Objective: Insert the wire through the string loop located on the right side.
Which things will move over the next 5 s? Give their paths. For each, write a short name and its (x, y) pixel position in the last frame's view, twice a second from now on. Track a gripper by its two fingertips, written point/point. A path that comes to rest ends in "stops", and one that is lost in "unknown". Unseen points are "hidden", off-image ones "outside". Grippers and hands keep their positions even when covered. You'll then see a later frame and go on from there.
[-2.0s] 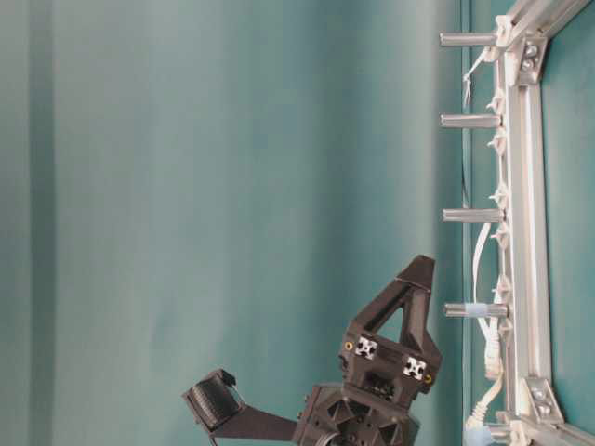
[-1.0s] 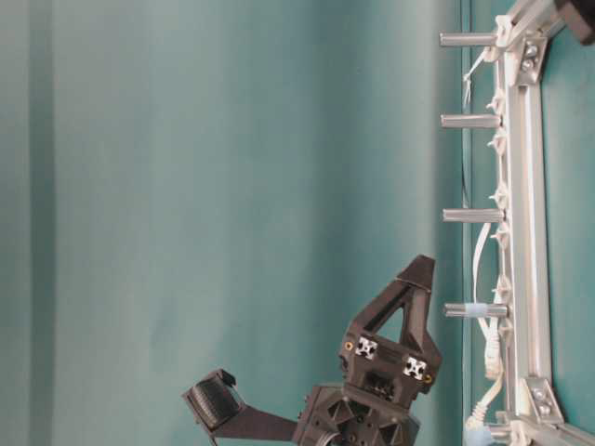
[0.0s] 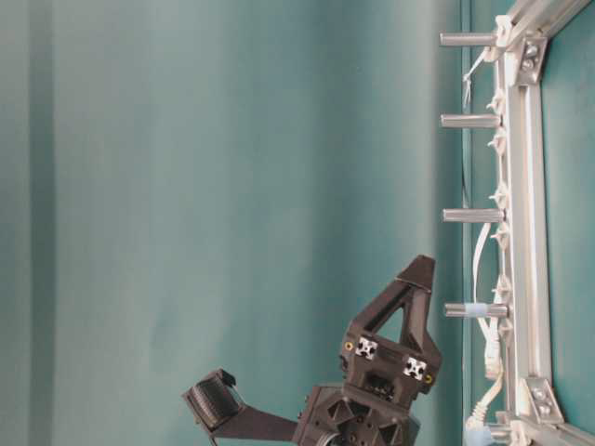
left gripper: (428, 256)/(428, 258) (431, 257)/(431, 259) (437, 260)/(437, 262) (440, 260)/(440, 262) (441, 257)/(441, 259) stops

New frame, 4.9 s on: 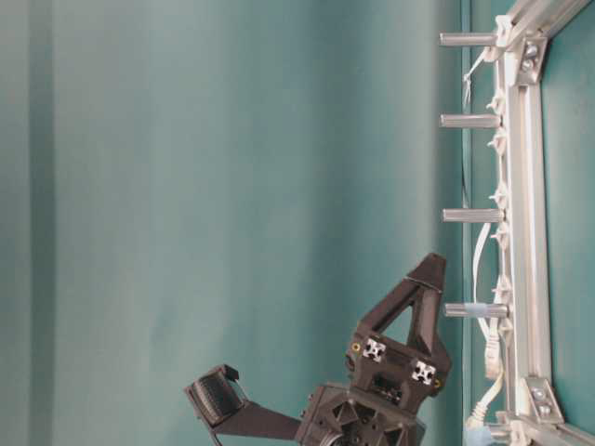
left gripper: (439, 255)/(438, 256) (449, 257)/(448, 259) (455, 258)/(454, 260) (490, 254)/(487, 256) (522, 250)/(517, 252) (554, 247)/(548, 250) outside outside outside outside outside

